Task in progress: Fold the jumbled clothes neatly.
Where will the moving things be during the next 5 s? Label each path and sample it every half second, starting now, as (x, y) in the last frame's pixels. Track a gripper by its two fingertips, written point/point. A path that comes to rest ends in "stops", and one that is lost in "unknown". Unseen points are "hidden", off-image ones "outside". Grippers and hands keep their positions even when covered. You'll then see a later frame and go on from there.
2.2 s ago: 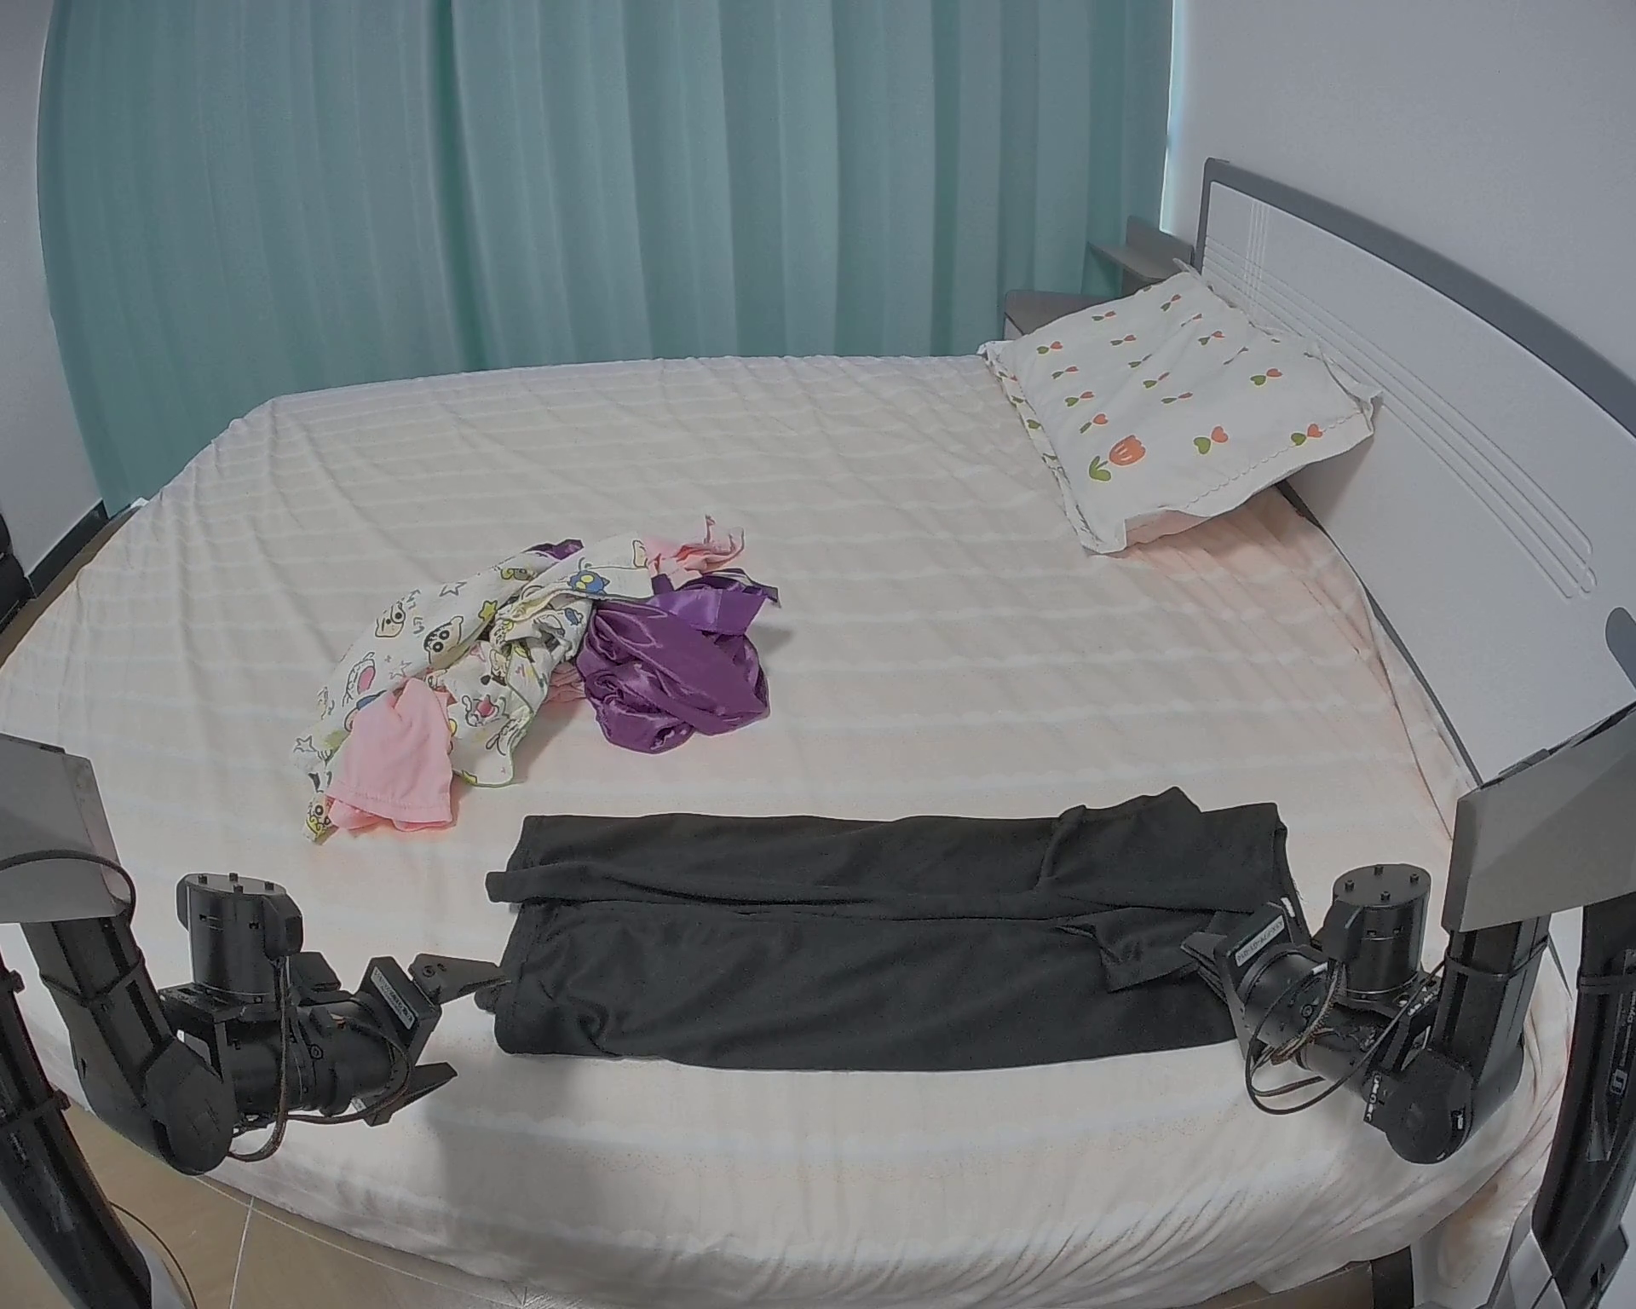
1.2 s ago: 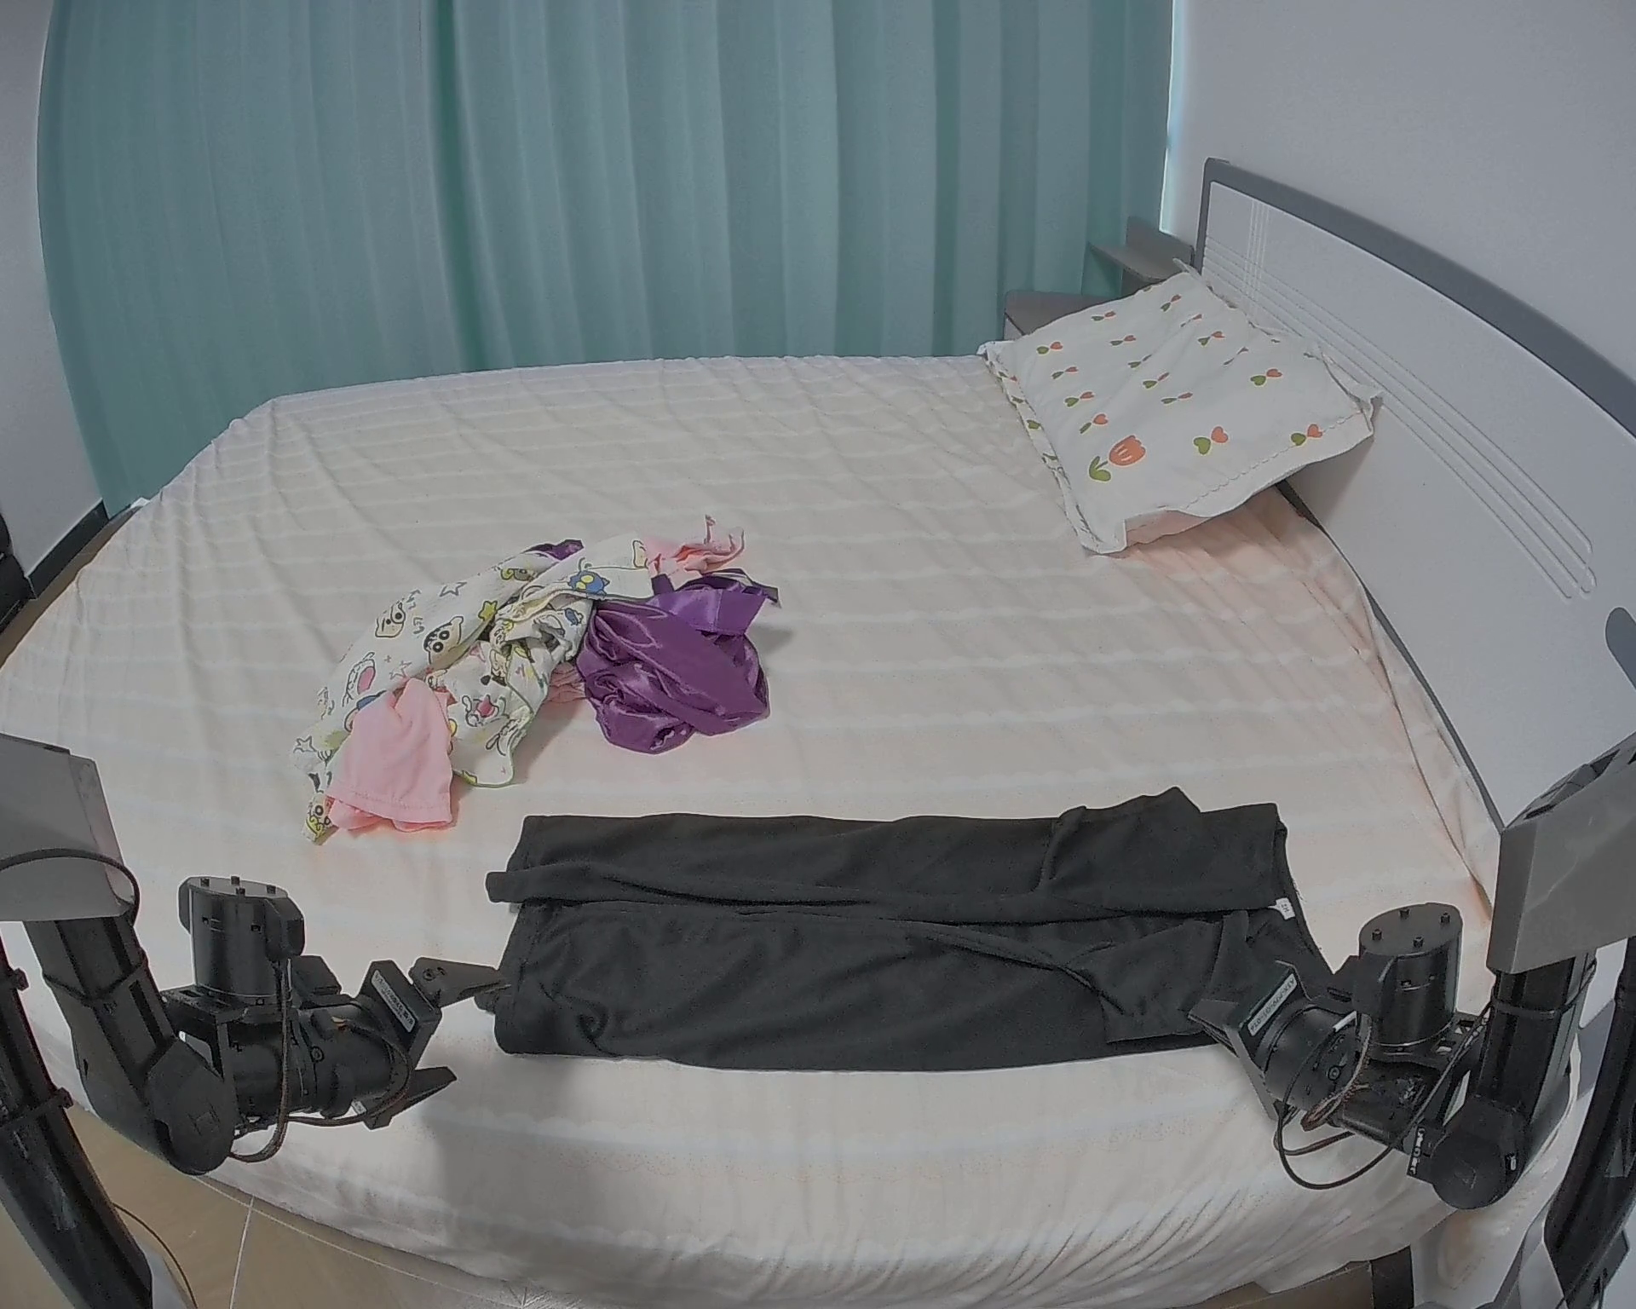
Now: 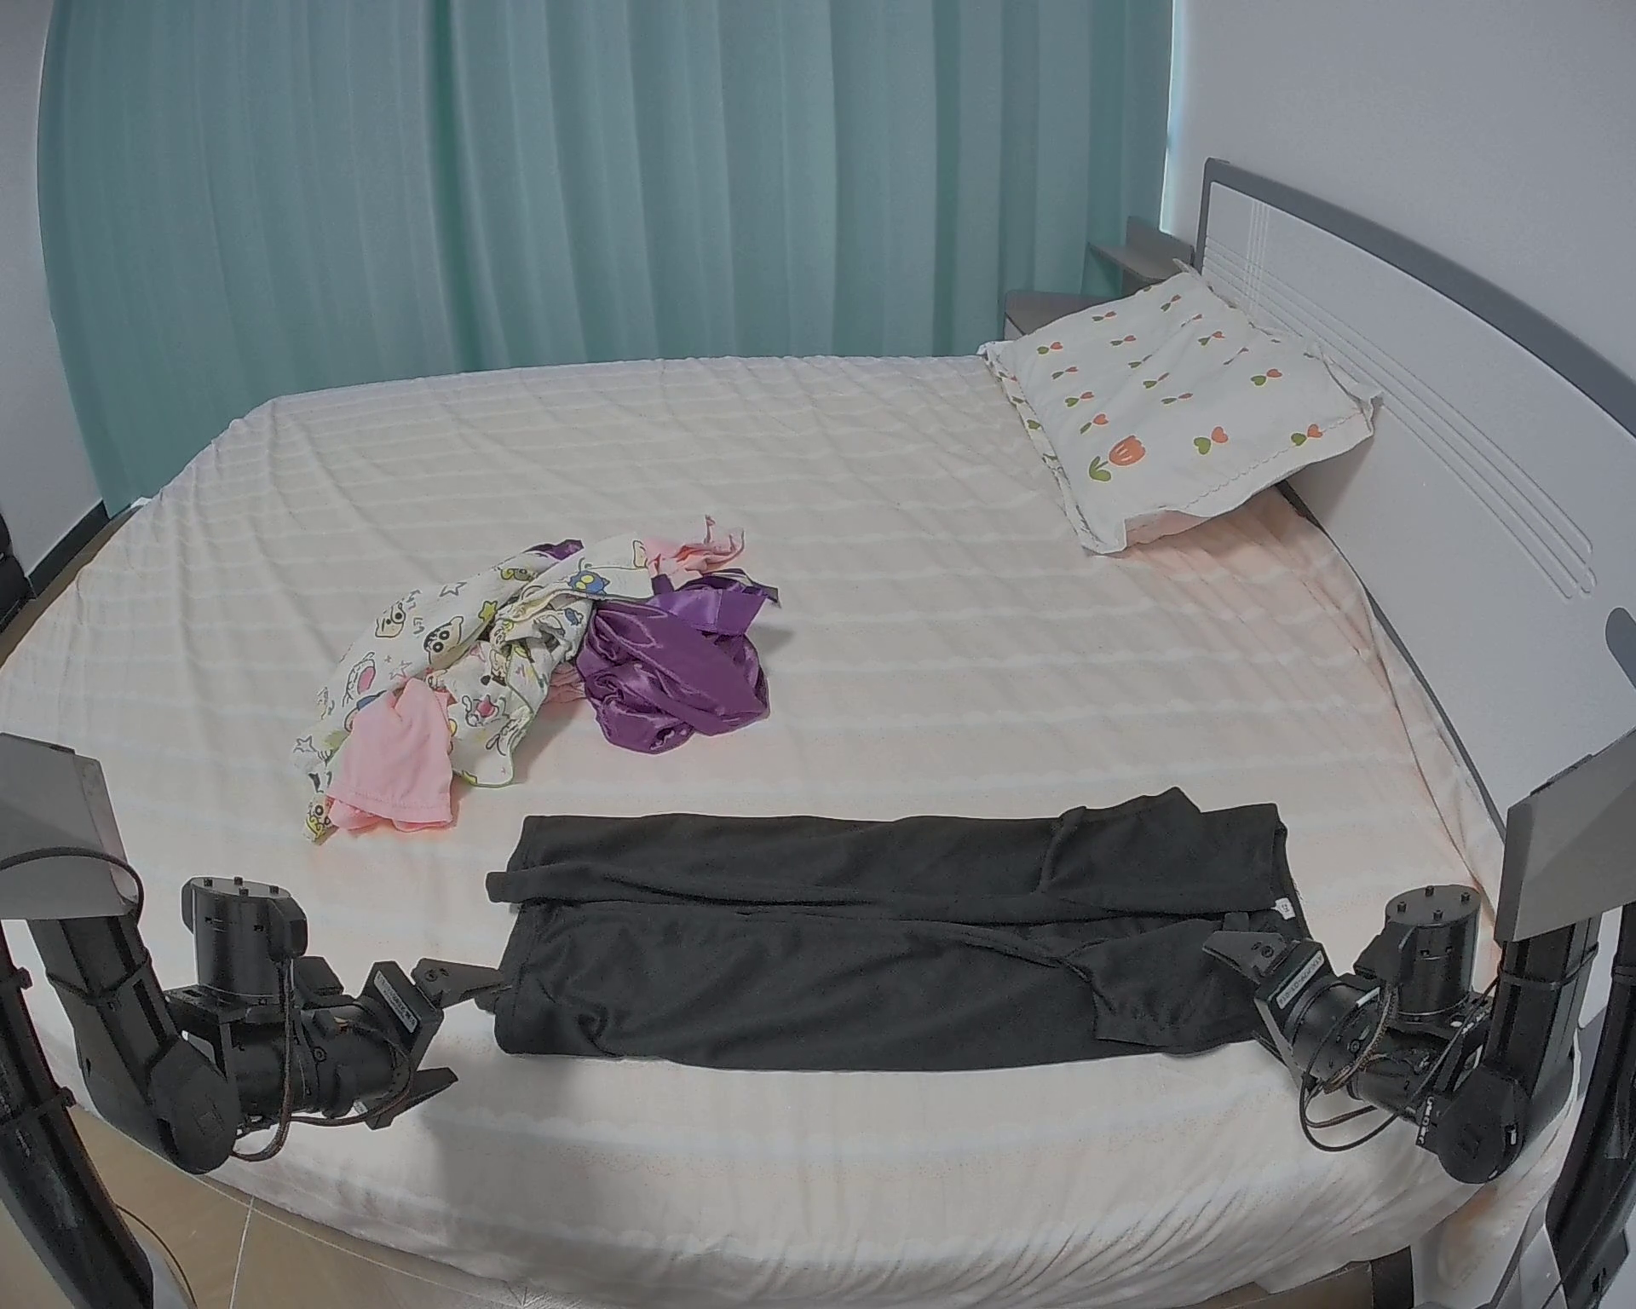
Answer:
robot's left gripper: (453, 1071)/(502, 981) (453, 1072)/(503, 982) (453, 1072)/(503, 981) (453, 1073)/(503, 982) (453, 1073)/(503, 982) (454, 1070)/(503, 980) (453, 1072)/(503, 981) (453, 1071)/(503, 980) (452, 1071)/(501, 980) (438, 1027)/(489, 936) (440, 1020)/(491, 929)
robot's right gripper: (1214, 940)/(1258, 1024) (1229, 979)/(1247, 1012) (1254, 1005)/(1257, 1009) (1248, 999)/(1261, 1020) (1221, 960)/(1265, 1042) (1251, 1001)/(1253, 1005) (1267, 1010)/(1270, 1013) (1253, 1004)/(1290, 1045) (1292, 913)/(1343, 989) (1300, 890)/(1347, 969) (1290, 897)/(1337, 974)

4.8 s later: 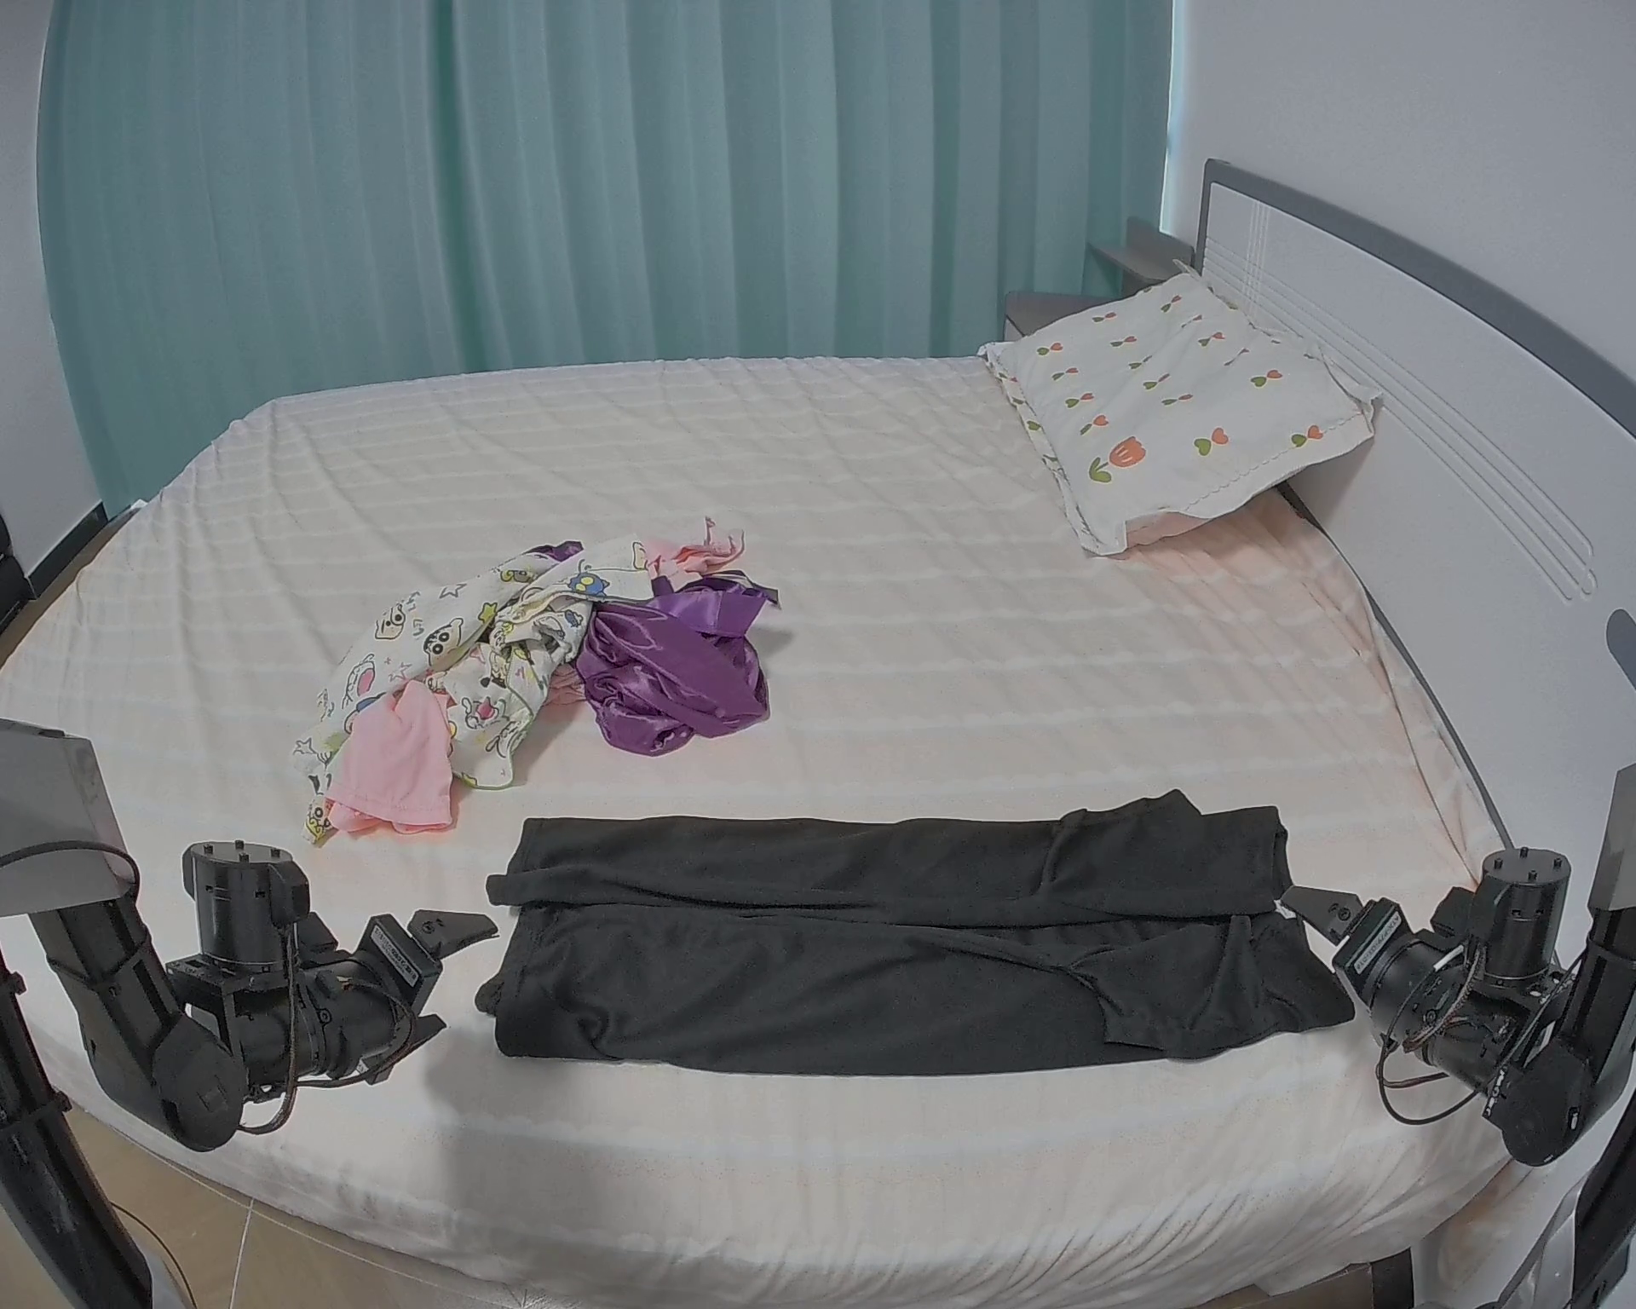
black garment: (907, 941) (910, 1012) stops
robot's left gripper: (440, 1018)/(491, 927) (443, 1027)/(497, 938) (477, 978)/(558, 927) (510, 993)/(594, 952) (461, 950)/(548, 905) (481, 1002)/(547, 920) (490, 963)/(531, 908) (500, 913)/(503, 908) (495, 903)/(498, 897) stops
robot's right gripper: (1291, 894)/(1339, 972) (1290, 900)/(1337, 977) (1285, 902)/(1333, 978) (1281, 907)/(1330, 982) (1282, 904)/(1330, 980) (1279, 905)/(1327, 981) (1275, 909)/(1324, 985) (1237, 894)/(1285, 973) (1232, 912)/(1284, 989) (1229, 922)/(1283, 998) (1226, 933)/(1281, 1008)

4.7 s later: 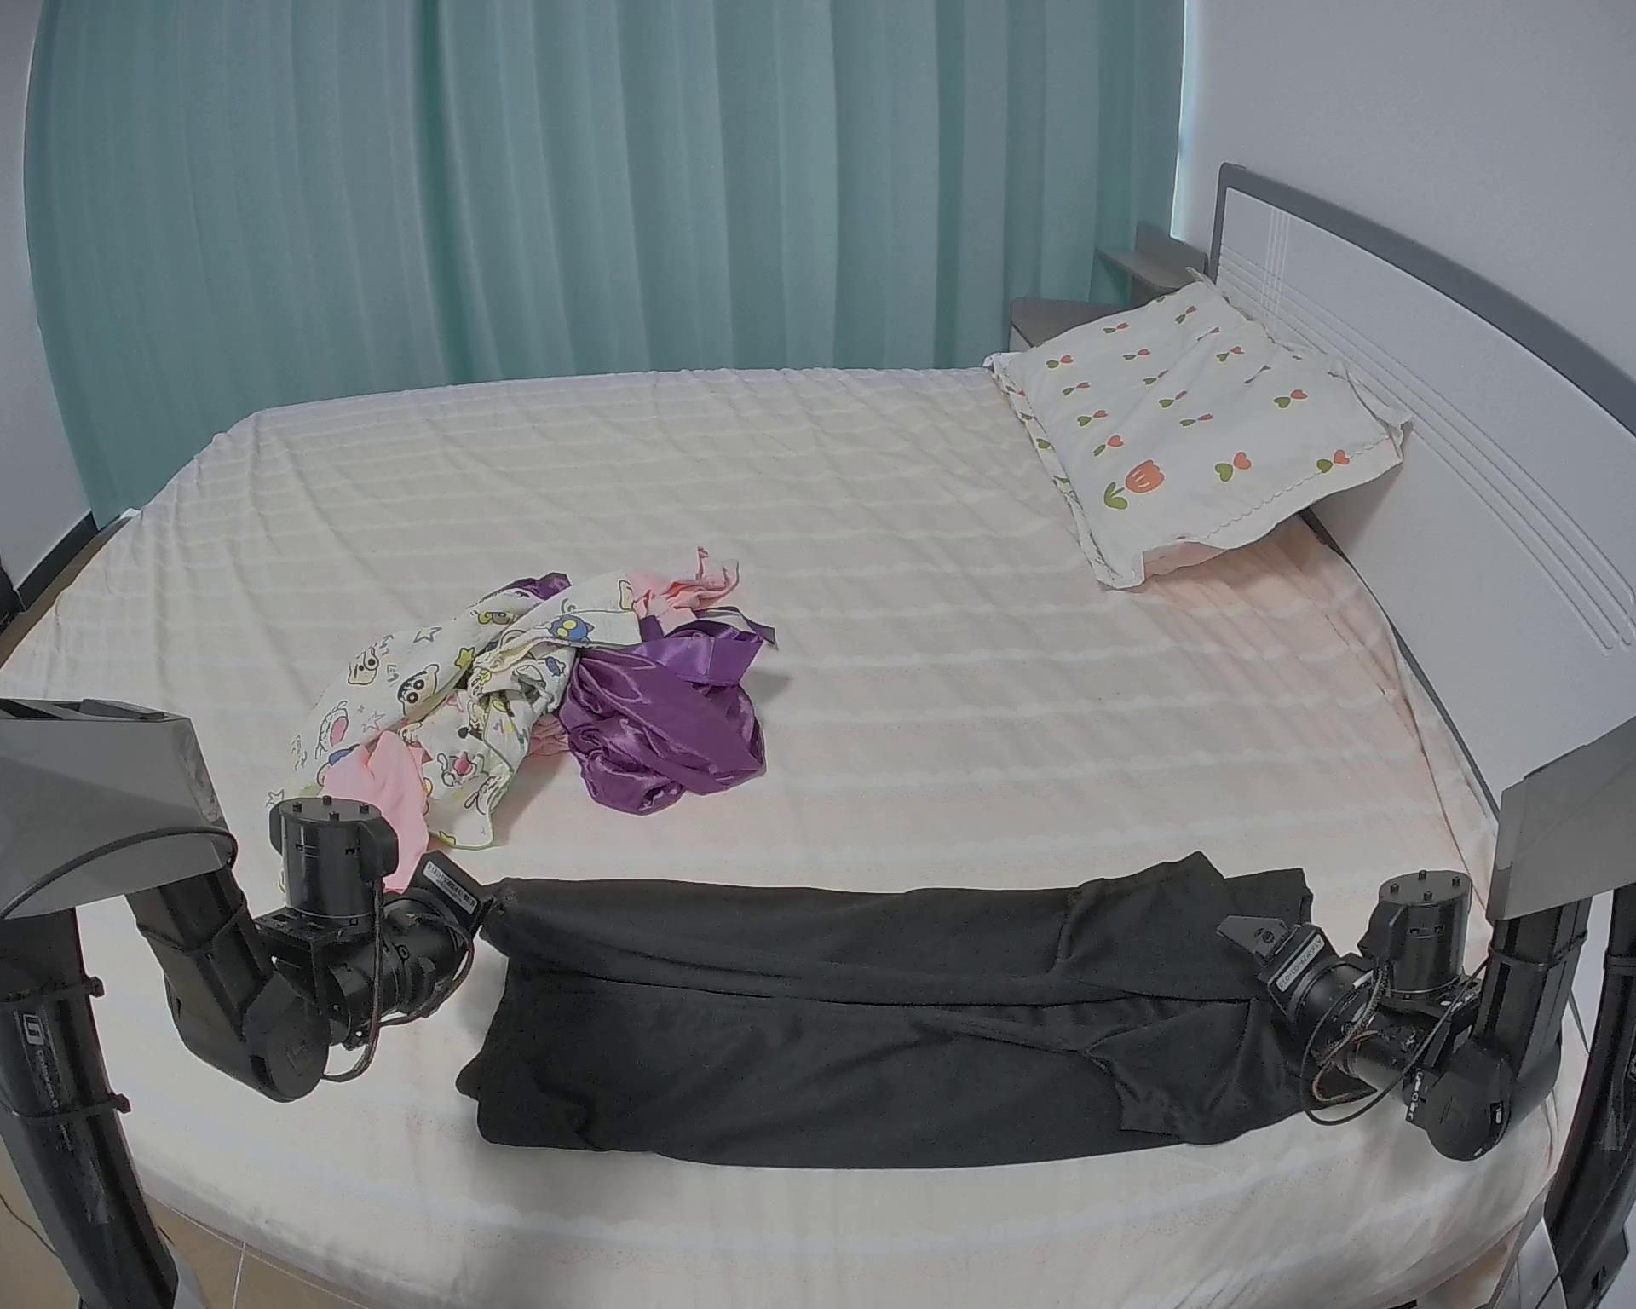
black garment: (907, 1020) (906, 1018) (905, 1016) (904, 992) (903, 980) (906, 1016) stops
robot's left gripper: (488, 906)/(491, 900) (485, 906)/(488, 900) (483, 900)/(486, 895) (473, 814)/(476, 808) (470, 791)/(473, 786) (470, 885)/(473, 880) (469, 950)/(489, 924) (430, 977)/(482, 894) stops
robot's right gripper: (1228, 925)/(1282, 1001) (1225, 920)/(1279, 996) (1257, 938)/(1261, 943) (1271, 830)/(1274, 835) (1299, 835)/(1301, 840) (1273, 957)/(1276, 961) (1267, 973)/(1278, 986) (1254, 868)/(1305, 939) (1194, 860)/(1253, 917) (1255, 883)/(1258, 887) (1248, 872)/(1276, 903)

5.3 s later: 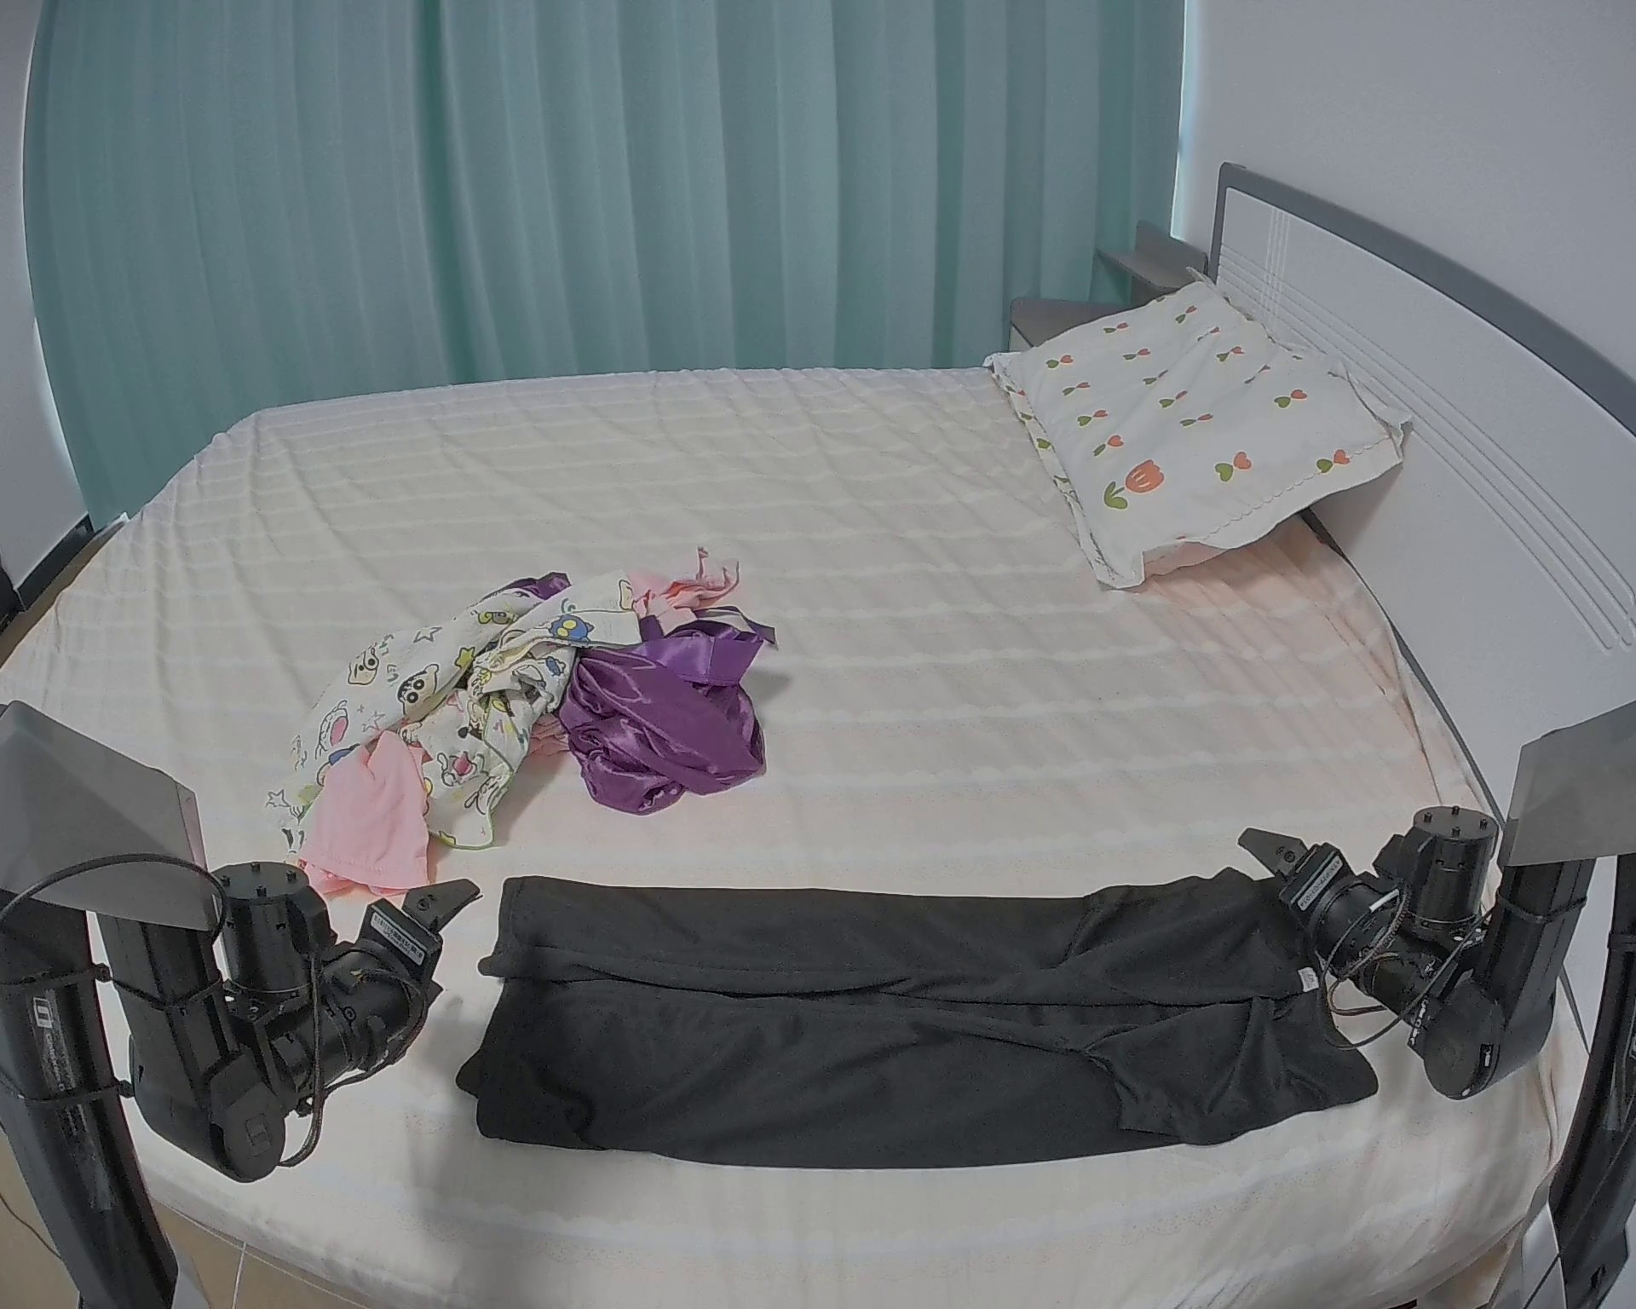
black garment: (907, 1023) (907, 987) (909, 979) (909, 980) (907, 982) (908, 981) (913, 978) (929, 983) stops
robot's left gripper: (438, 984)/(475, 890) (467, 1009)/(517, 924) (491, 1047)/(555, 976) (513, 1055)/(518, 1051) (488, 1068)/(508, 1049) (462, 1056)/(511, 972) (453, 1042)/(500, 957) stops
robot's right gripper: (1247, 836)/(1297, 906) (1245, 839)/(1296, 909) (1244, 842)/(1295, 912) (1240, 848)/(1292, 918) (1235, 858)/(1288, 926) (1237, 891)/(1286, 971) (1226, 966)/(1276, 1051) (1224, 985)/(1282, 1066) (1212, 1011)/(1270, 1094) (1235, 1044)/(1240, 1052) (1248, 1002)/(1250, 1007)

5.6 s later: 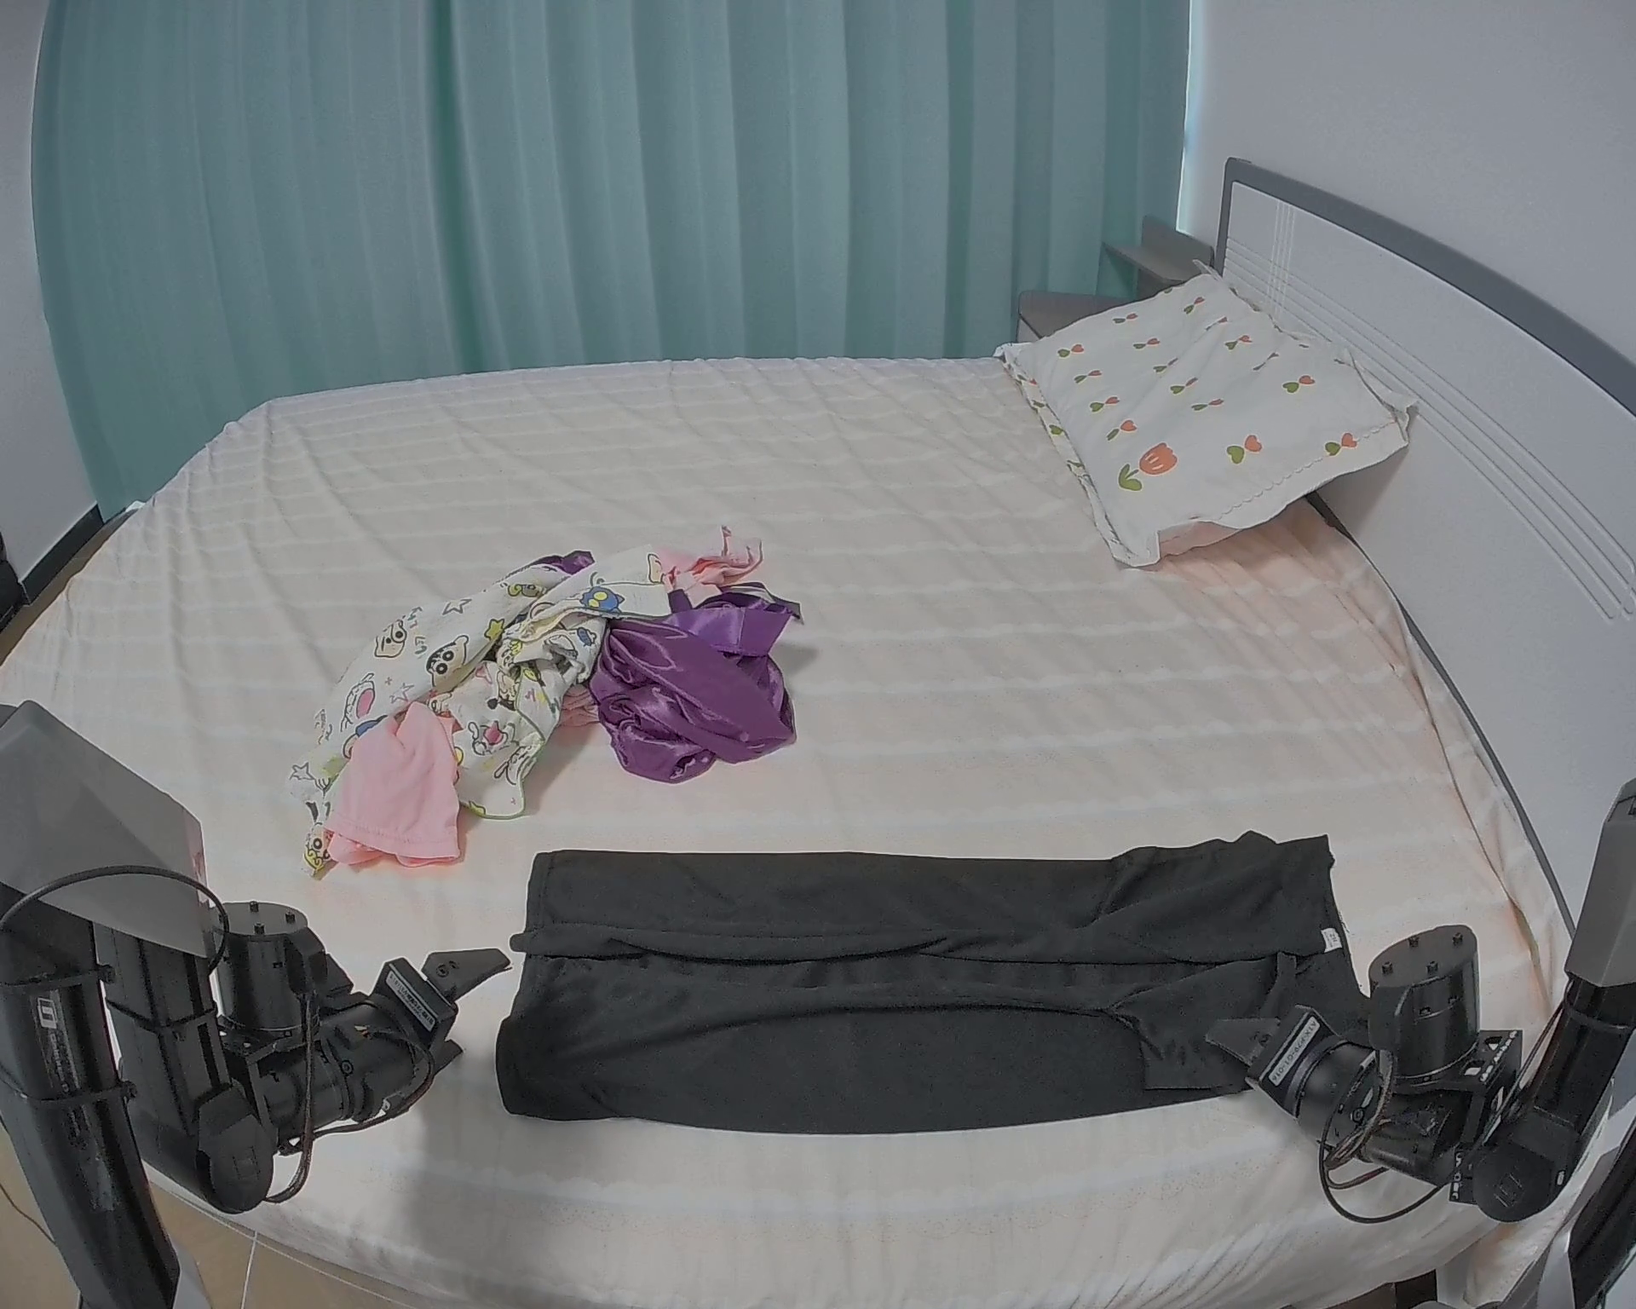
black garment: (938, 987) (938, 987) (941, 1028) stops
robot's left gripper: (458, 1045)/(505, 960) (457, 1039)/(505, 955) (454, 1019)/(502, 934) (490, 966)/(562, 905) (517, 963)/(584, 930) (523, 983)/(529, 981) (516, 987)/(522, 985) (517, 988)/(523, 985) (518, 997)/(523, 994) (496, 1014)/(548, 978) (464, 992)/(527, 915)
robot's right gripper: (1219, 1029)/(1267, 1076) (1249, 964)/(1314, 1036) (1252, 955)/(1316, 1029) (1248, 958)/(1312, 1032) (1247, 959)/(1311, 1033) (1246, 961)/(1310, 1034) (1260, 889)/(1319, 969) (1227, 845)/(1293, 906) (1264, 856)/(1268, 860) (1243, 819)/(1302, 880) (1117, 804)/(1202, 856)

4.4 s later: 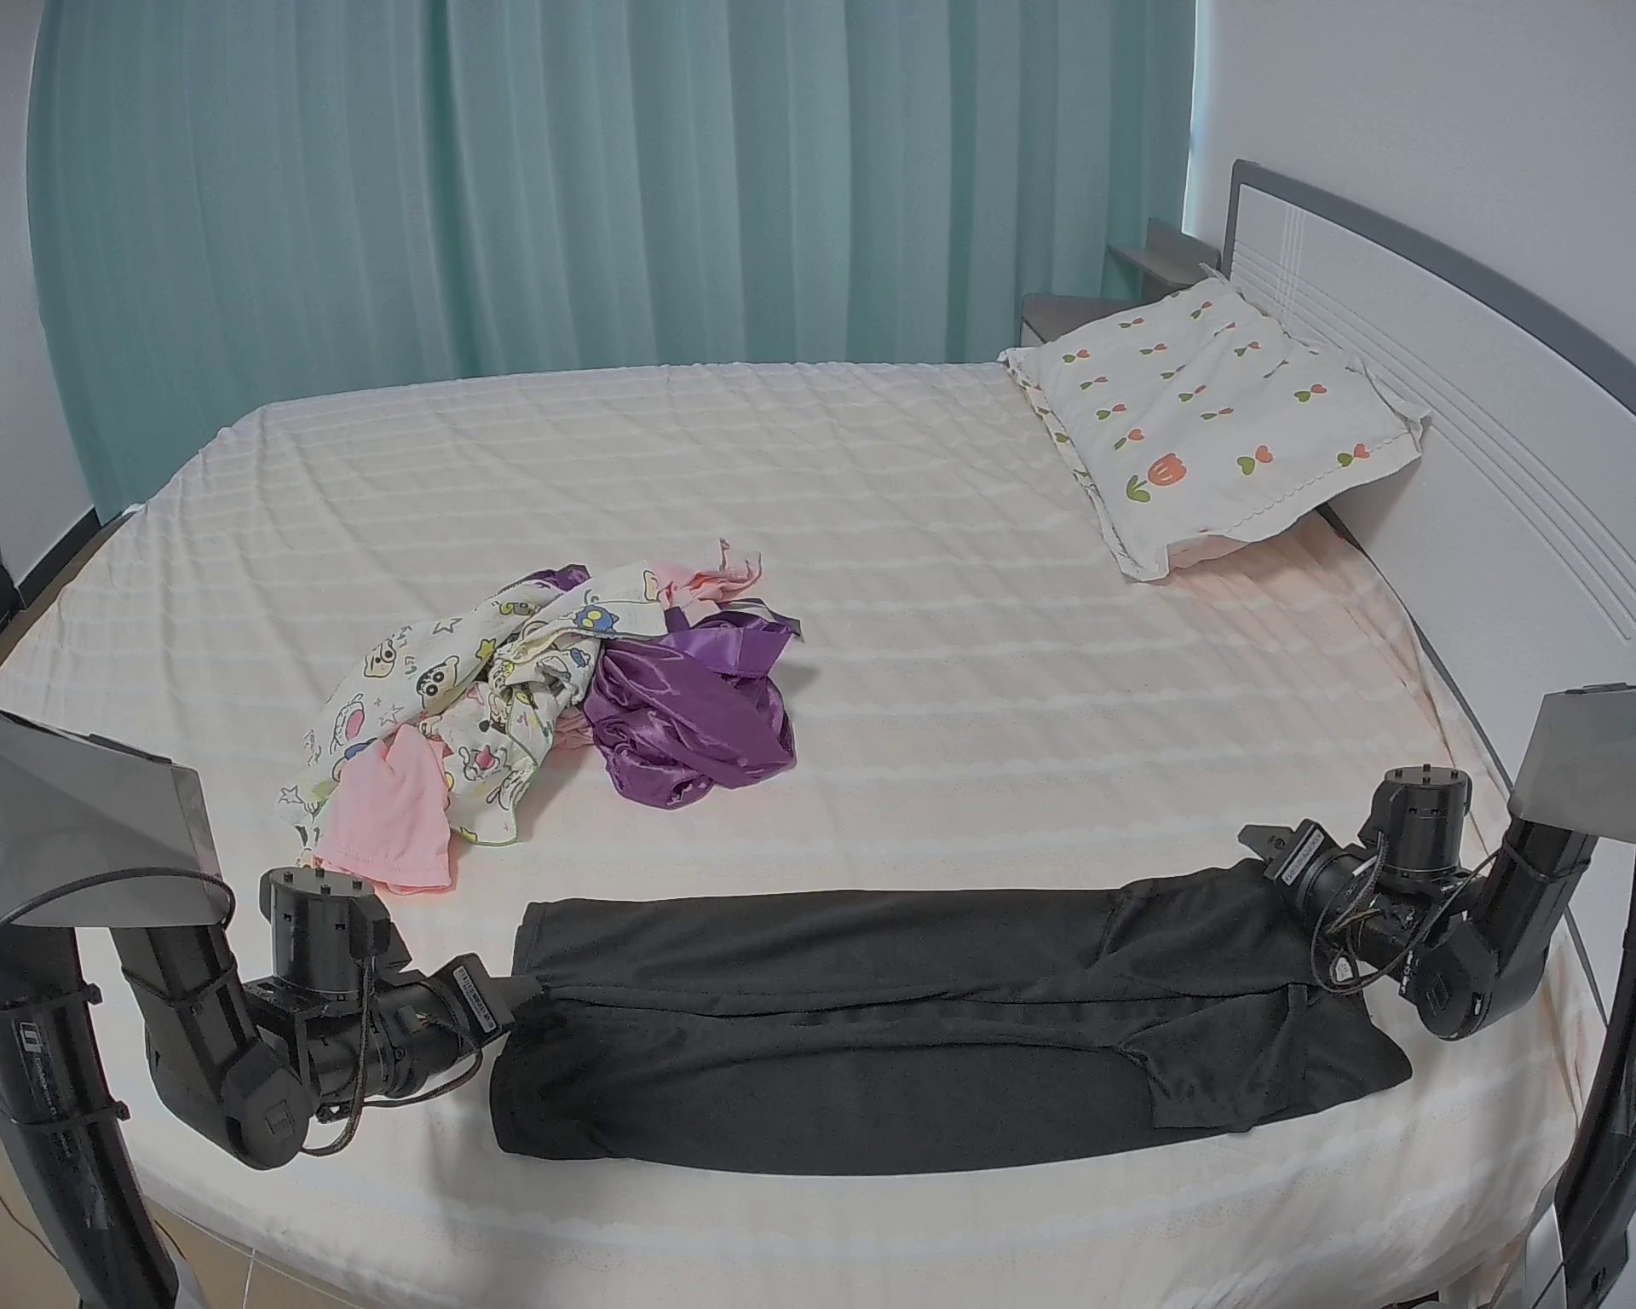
black garment: (941, 1025) (941, 1025) (941, 1025) (941, 1025) (940, 1014) (939, 973) (937, 952) (936, 941) stops
robot's left gripper: (507, 1008)/(537, 987) (469, 994)/(533, 919) (455, 986)/(514, 907) (455, 986)/(514, 908) (456, 984)/(515, 905) (459, 987)/(519, 908) (505, 940)/(577, 870) (521, 913)/(615, 868) (529, 922)/(626, 886) (534, 915)/(631, 878) (543, 913)/(639, 878)
robot's right gripper: (1246, 832)/(1294, 882) (1137, 797)/(1218, 855) (1070, 850)/(1168, 872) (1103, 854)/(1108, 855) (1068, 835)/(1139, 852) (1162, 830)/(1241, 896) (1216, 865)/(1270, 954) (1222, 879)/(1276, 967) stops

